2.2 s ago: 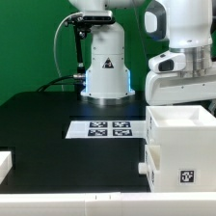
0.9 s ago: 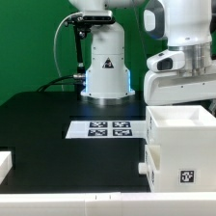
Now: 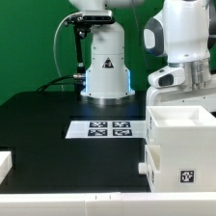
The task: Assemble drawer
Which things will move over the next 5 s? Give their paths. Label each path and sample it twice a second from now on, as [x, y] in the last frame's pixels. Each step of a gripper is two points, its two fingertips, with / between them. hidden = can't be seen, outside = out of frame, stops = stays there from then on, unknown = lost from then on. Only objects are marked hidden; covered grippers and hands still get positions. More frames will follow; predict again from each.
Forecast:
white drawer tray with knob: hidden hidden [110, 123] [104, 130] [104, 131] [105, 132] [105, 133] [105, 134] [110, 137] [117, 141] [123, 145]
gripper: [187, 134]/[203, 131] [191, 127]/[192, 127] [133, 116]/[135, 115] [120, 125]/[122, 124] [105, 125]/[106, 124] [104, 125]/[105, 125] [107, 124]/[108, 124] [100, 128]/[100, 127] [104, 130]/[104, 130] [108, 133]/[108, 133] [109, 137]/[109, 136]

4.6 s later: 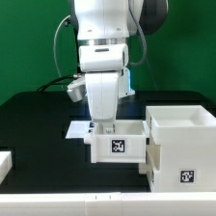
white drawer tray with knob: [118, 141] [125, 146] [127, 147] [127, 147] [116, 149] [115, 150] [114, 150] [93, 149] [103, 141] [106, 141] [106, 144]
gripper: [108, 133]/[108, 133] [108, 138]/[108, 137] [113, 138]/[113, 137] [113, 137]/[113, 136] [104, 138]/[104, 137] [103, 138]/[103, 137] [102, 138]/[102, 137] [78, 140]/[78, 139] [89, 133]/[89, 133] [95, 132]/[95, 131] [95, 138]/[95, 137]

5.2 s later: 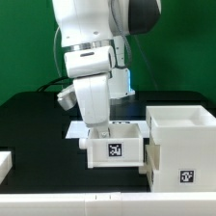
white drawer tray with knob: [114, 146] [123, 147] [127, 147] [128, 148] [123, 149] [119, 150] [112, 149] [111, 143] [111, 141] [113, 142] [122, 144]
gripper: [103, 138]/[103, 137] [112, 138]/[111, 138] [111, 139]/[111, 138] [114, 138]/[114, 137] [111, 138]/[110, 138] [108, 139]/[108, 138] [97, 140]/[97, 140] [102, 128]/[102, 127] [100, 130]/[100, 129] [101, 133]/[101, 132] [113, 133]/[112, 132]

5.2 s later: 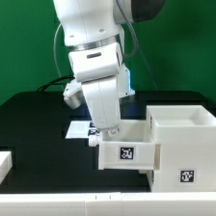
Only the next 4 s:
white drawer tray with knob: [126, 144] [130, 145] [133, 145] [141, 147] [146, 148] [145, 148] [144, 148] [147, 148] [171, 148]
gripper: [113, 133]/[113, 132] [117, 134]/[117, 133] [118, 134]/[118, 134] [119, 135]/[118, 134] [129, 138]/[129, 138] [129, 139]/[127, 133] [108, 124]/[107, 110] [102, 146]/[102, 129] [123, 145]/[122, 128]

